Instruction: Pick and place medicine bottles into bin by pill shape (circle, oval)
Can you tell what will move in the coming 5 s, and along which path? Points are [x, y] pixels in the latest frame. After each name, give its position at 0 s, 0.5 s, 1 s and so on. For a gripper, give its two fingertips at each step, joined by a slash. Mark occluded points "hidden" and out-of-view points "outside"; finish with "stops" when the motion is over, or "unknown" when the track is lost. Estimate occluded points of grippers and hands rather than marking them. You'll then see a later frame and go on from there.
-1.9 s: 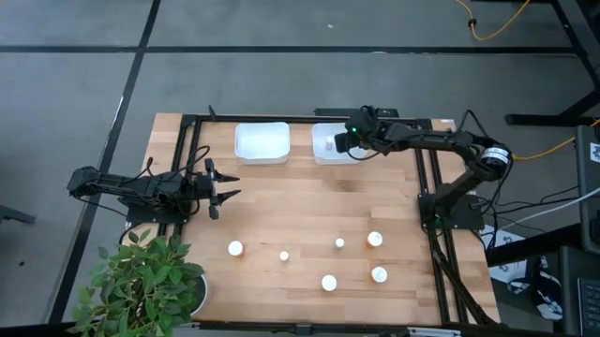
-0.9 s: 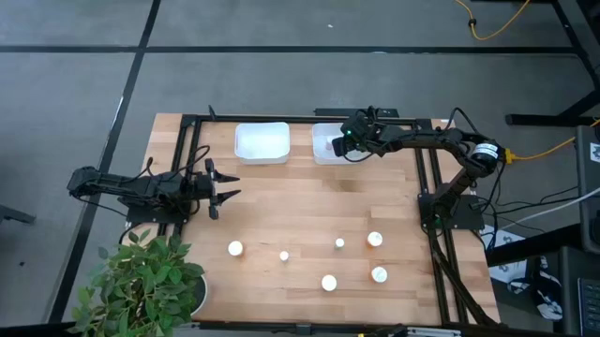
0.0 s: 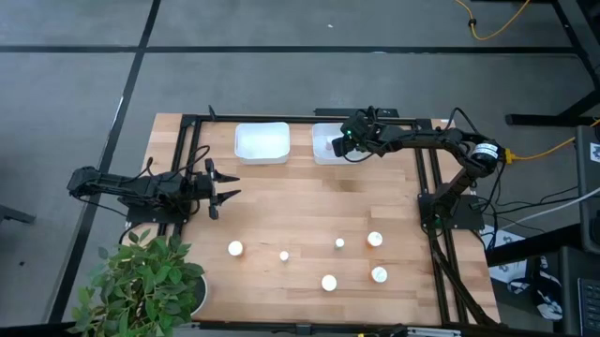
robot's right gripper: [346, 140]/[355, 138] [344, 130]/[353, 127] [335, 154]/[344, 151] [329, 199]/[337, 194] [336, 238]/[344, 231] [338, 245]/[347, 238] stops

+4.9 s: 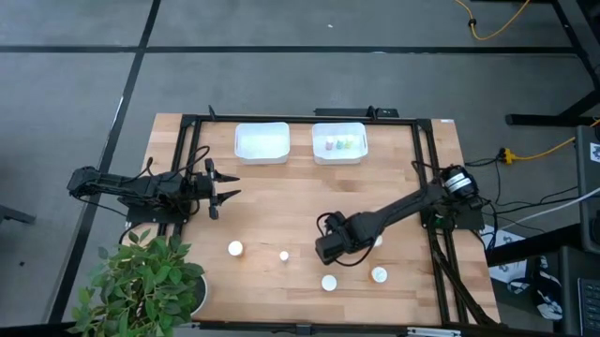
robot's right gripper: [335, 247]/[345, 241] [336, 249]/[342, 245] [333, 243]/[339, 240] [328, 190]/[334, 185] [333, 147]/[339, 143] [332, 151]/[338, 148] [334, 154]/[340, 151] [333, 154]/[339, 151] [332, 154]/[340, 150] [326, 148]/[333, 145] [307, 172]/[313, 167]

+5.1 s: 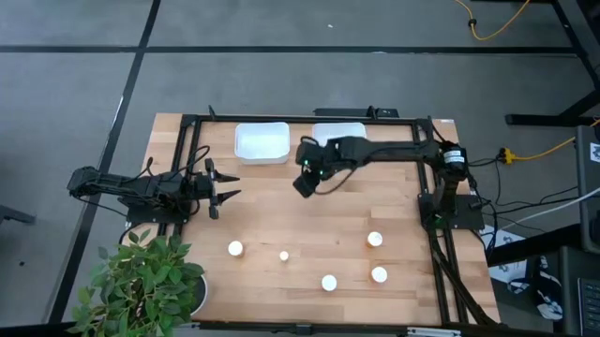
robot's right gripper: [306, 179]/[311, 174] [304, 211]/[308, 204] [309, 244]/[310, 235] [315, 268]/[313, 255] [294, 266]/[293, 249] [269, 257]/[268, 241] [283, 258]/[281, 242] [287, 264]/[285, 248] [284, 266]/[282, 250] stops

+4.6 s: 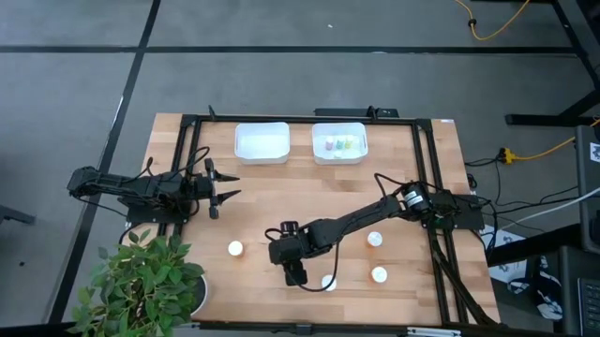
robot's right gripper: [282, 265]/[281, 252] [282, 260]/[282, 252] [291, 207]/[294, 200] [342, 154]/[348, 149] [361, 144]/[367, 142] [350, 147]/[356, 145] [345, 145]/[351, 144] [345, 147]/[352, 145] stops

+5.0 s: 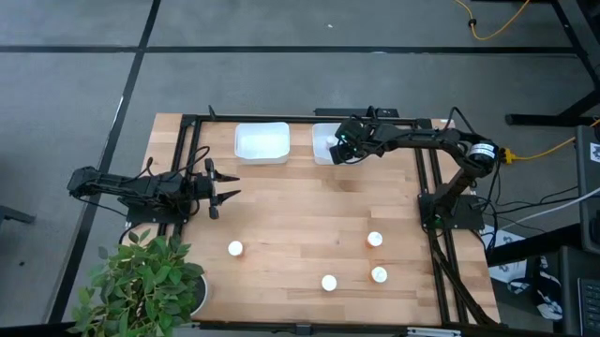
robot's right gripper: [346, 151]/[353, 149] [345, 150]/[352, 148] [344, 150]/[354, 147] [346, 148]/[356, 145] [340, 147]/[350, 145] [338, 178]/[347, 173] [359, 225]/[369, 218] [385, 263]/[395, 254] [399, 294]/[410, 287] [409, 259]/[422, 254] [395, 251]/[405, 247]

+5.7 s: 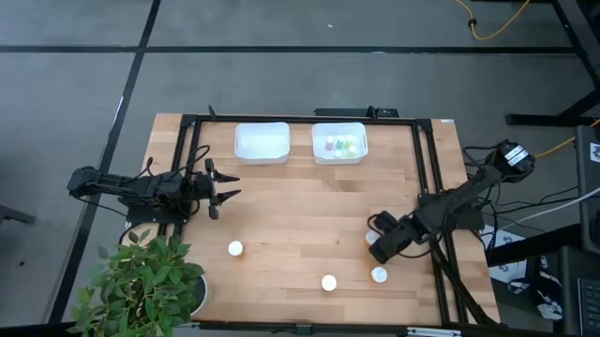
orange pill bottle with white cap: [372, 239] [360, 227] [359, 227] [353, 213] [345, 207] [336, 201] stops
robot's right gripper: [377, 248]/[384, 241] [367, 233]/[374, 227] [360, 240]/[366, 233] [352, 223]/[359, 218] [338, 209]/[343, 202] [340, 218]/[346, 213] [359, 234]/[366, 229] [388, 265]/[396, 261] [399, 287]/[407, 282] [384, 289]/[390, 280] [366, 271]/[373, 262]

